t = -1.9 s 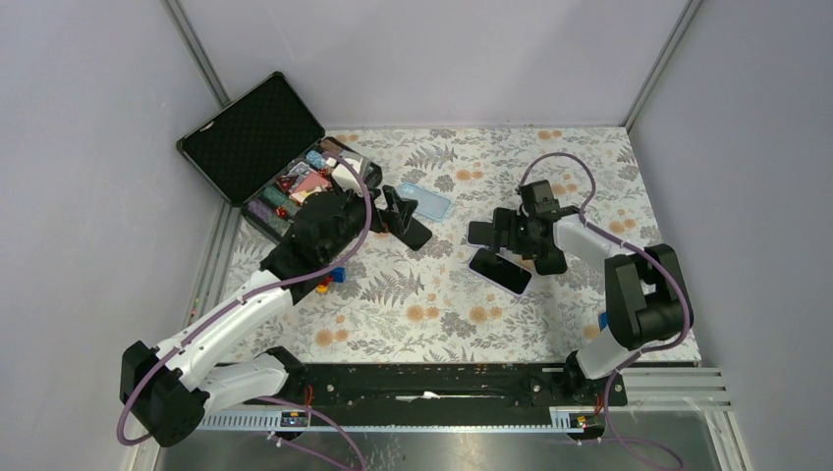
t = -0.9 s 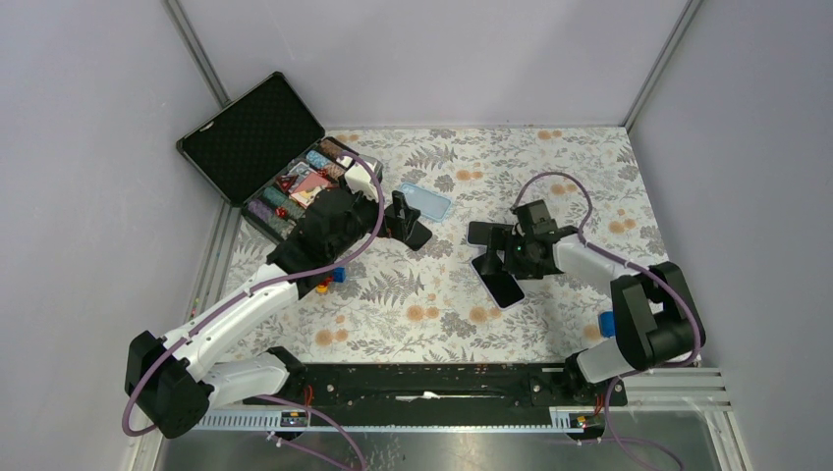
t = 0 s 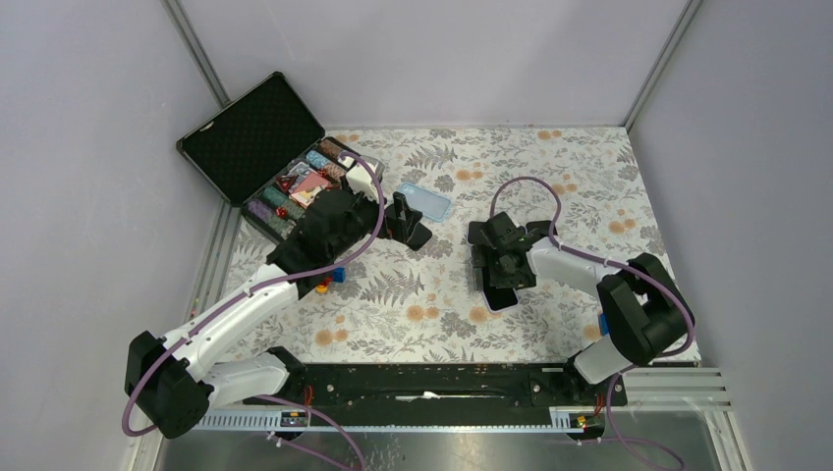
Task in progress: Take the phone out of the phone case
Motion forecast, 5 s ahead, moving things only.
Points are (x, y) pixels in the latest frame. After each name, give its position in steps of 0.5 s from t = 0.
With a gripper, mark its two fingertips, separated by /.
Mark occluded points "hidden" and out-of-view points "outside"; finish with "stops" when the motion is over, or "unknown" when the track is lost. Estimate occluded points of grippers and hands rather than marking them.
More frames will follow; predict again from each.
black smartphone: (495, 280) (487, 280) (477, 280) (450, 274) (425, 268) (420, 267) (419, 268) (411, 258) (406, 242) (414, 234) (417, 231)
lavender phone case: (495, 280) (487, 280) (477, 280) (449, 275) (424, 269) (419, 268) (418, 268) (410, 259) (406, 242) (414, 234) (417, 231)
robot's left gripper: (387, 200)/(421, 213) (387, 200)/(421, 212) (385, 197)/(419, 210) (373, 199)/(410, 205) (373, 229)/(404, 222) (394, 244)/(414, 233) (406, 251)/(416, 244) (407, 250)/(408, 249) (401, 226)/(403, 225) (413, 212)/(414, 212) (416, 208)/(416, 209)
robot's right gripper: (481, 289)/(515, 287) (482, 293)/(514, 290) (480, 293)/(509, 291) (436, 280)/(460, 287) (414, 264)/(430, 279) (412, 262)/(427, 277) (407, 268)/(426, 277) (405, 271)/(426, 278) (406, 256)/(426, 258) (418, 247)/(435, 238) (414, 254)/(415, 248)

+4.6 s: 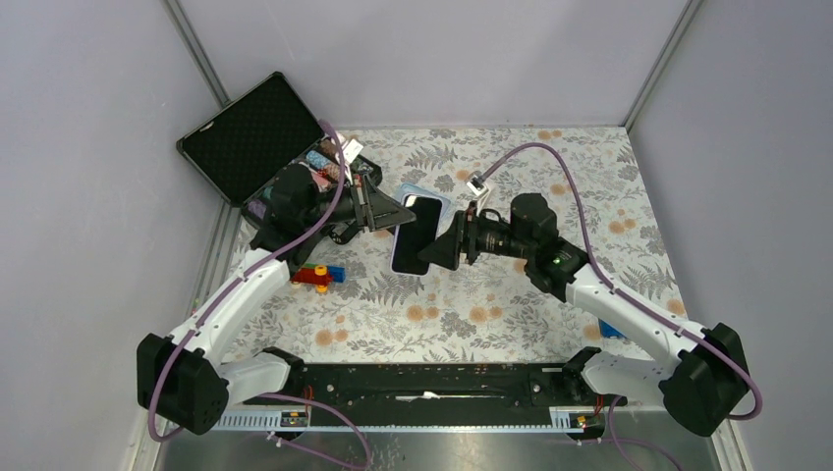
black smartphone: (415, 235) (418, 229) (419, 244) (420, 225) (420, 204) (417, 189) (413, 184) (407, 183) stops
lavender phone case: (415, 235) (418, 229) (419, 244) (420, 225) (420, 204) (417, 189) (413, 184) (407, 183) stops
robot's left gripper: (415, 213)/(415, 214) (415, 206)/(415, 207) (413, 210)/(415, 214) (415, 220)/(416, 220) (404, 188)/(405, 189) (397, 166)/(397, 166) (390, 163)/(390, 162) (381, 164)/(381, 163) stops
robot's right gripper: (418, 254)/(430, 244) (415, 251)/(415, 249) (419, 265)/(420, 264) (418, 269)/(421, 264) (429, 253)/(439, 239) (445, 229)/(448, 218) (442, 206)/(440, 205) (453, 195)/(448, 194) (446, 194)/(443, 195) stops

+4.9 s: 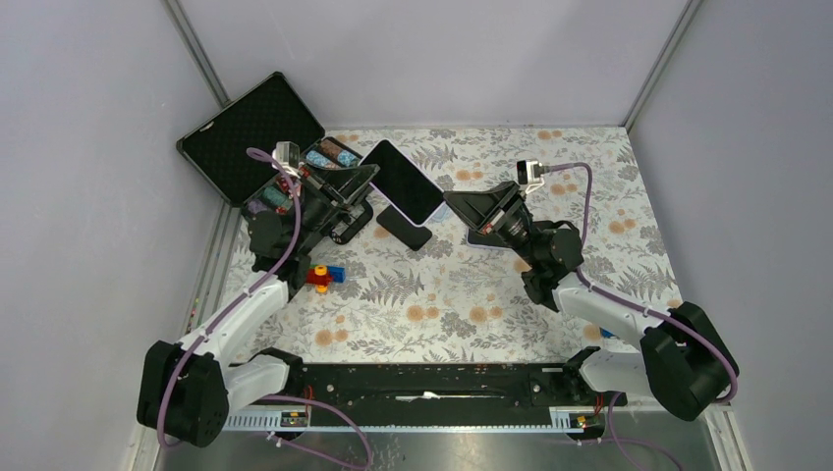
black smartphone: (402, 182) (403, 173) (400, 163) (401, 162) (405, 164) (404, 164) (402, 156) (399, 146) (405, 141) (409, 138) (413, 137)
lavender phone case: (402, 182) (403, 173) (400, 163) (401, 162) (405, 164) (404, 164) (402, 156) (399, 146) (405, 141) (409, 138) (413, 137)
robot's left gripper: (379, 165)/(379, 165) (381, 154)/(379, 154) (377, 143)/(375, 142) (375, 140)/(373, 139) (383, 145)/(381, 145) (382, 147)/(380, 146) (373, 139)/(371, 138) (374, 133)/(372, 133) (386, 134)/(384, 133) (390, 133)/(388, 132) (396, 133)/(394, 132)
robot's right gripper: (443, 192)/(443, 192) (444, 186)/(444, 186) (444, 179)/(444, 179) (453, 185)/(437, 183) (442, 179)/(436, 178) (438, 176)/(435, 177) (436, 159)/(431, 161) (435, 147)/(430, 150) (441, 140)/(435, 143) (446, 138)/(439, 141) (451, 133)/(443, 137)

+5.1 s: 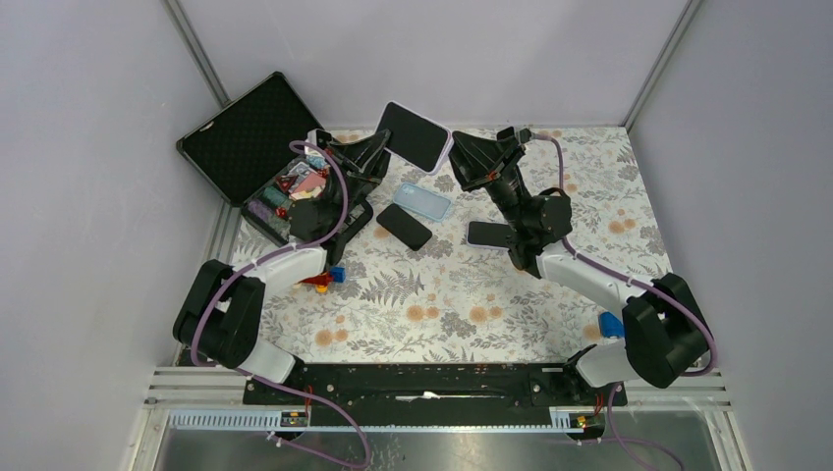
black smartphone: (414, 137) (418, 157) (419, 157) (419, 159) (417, 158) (415, 159) (416, 160) (414, 163) (415, 168) stops
lavender phone case: (414, 137) (418, 157) (420, 158) (420, 159) (418, 159) (417, 160) (418, 161) (415, 163) (416, 168) stops
robot's left gripper: (396, 133)/(394, 132) (397, 144)/(395, 142) (398, 144)/(396, 143) (398, 144)/(397, 143) (395, 146)/(393, 144) (394, 146)/(392, 144) (395, 149)/(393, 148) (395, 152)/(393, 151) (397, 156)/(395, 154) stops
robot's right gripper: (451, 133)/(443, 137) (444, 158)/(428, 172) (424, 198)/(430, 200) (424, 198)/(428, 197) (423, 199)/(423, 199) (414, 218)/(425, 204) (419, 196)/(425, 187) (419, 195)/(423, 192) (421, 201)/(427, 194) (424, 201)/(430, 196) (423, 207)/(425, 204)

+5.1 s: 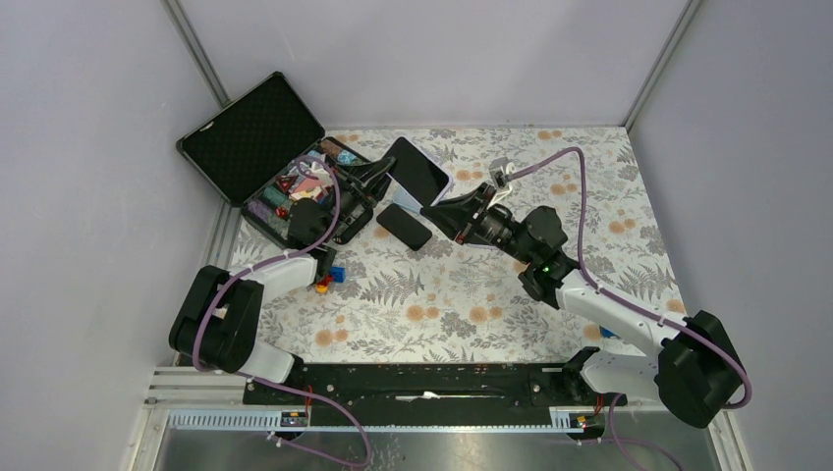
black smartphone: (416, 172) (416, 175) (417, 176) (417, 176) (415, 176) (414, 176) (414, 175) (412, 169) (406, 162) stops
robot's left gripper: (398, 161)/(396, 159) (400, 166)/(399, 163) (403, 167)/(401, 164) (399, 165)/(397, 163) (397, 164)/(395, 162) (397, 163)/(394, 161) (396, 163)/(394, 160) (393, 155)/(391, 153) (388, 146)/(385, 144) stops
robot's right gripper: (423, 207)/(425, 205) (426, 214)/(428, 212) (430, 219)/(447, 204) (440, 212)/(457, 197) (452, 178)/(456, 177) (452, 178)/(454, 176) (446, 181)/(446, 180) (448, 177)/(447, 176) (447, 174)/(447, 174) (443, 182)/(443, 184) (442, 188)/(445, 189)

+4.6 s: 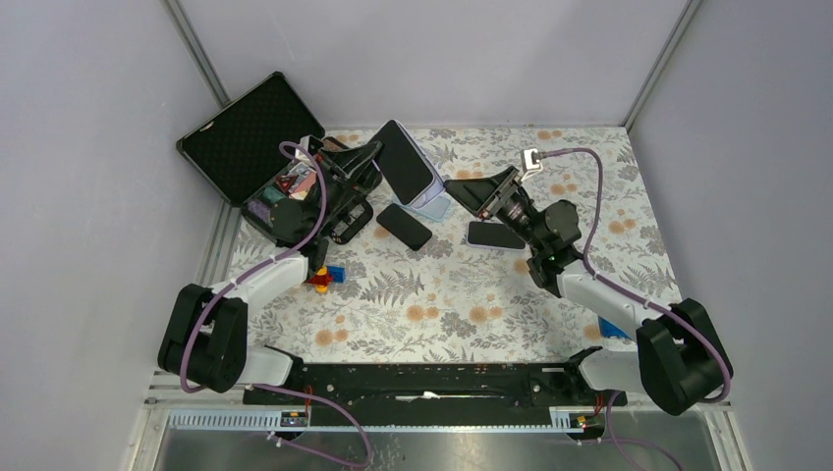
black smartphone: (401, 161) (406, 167) (409, 177) (410, 186) (413, 202) (416, 224) (423, 251) (425, 260) (425, 260) (421, 252) (417, 243)
lavender phone case: (407, 165) (411, 171) (413, 180) (413, 188) (414, 204) (418, 226) (426, 253) (428, 263) (428, 263) (427, 260) (425, 257)
robot's left gripper: (385, 144)/(382, 142) (391, 148)/(389, 146) (394, 155)/(392, 153) (393, 169)/(386, 159) (379, 204)/(385, 189) (376, 227)/(408, 226) (395, 235)/(429, 248) (413, 254)/(438, 271) (422, 259)/(439, 271) (419, 255)/(429, 261) (414, 241)/(415, 242)
robot's right gripper: (444, 182)/(445, 185) (436, 194)/(440, 195) (426, 197)/(427, 197) (422, 201)/(422, 201) (425, 219)/(425, 219) (423, 234)/(424, 235) (430, 258)/(431, 260) stops

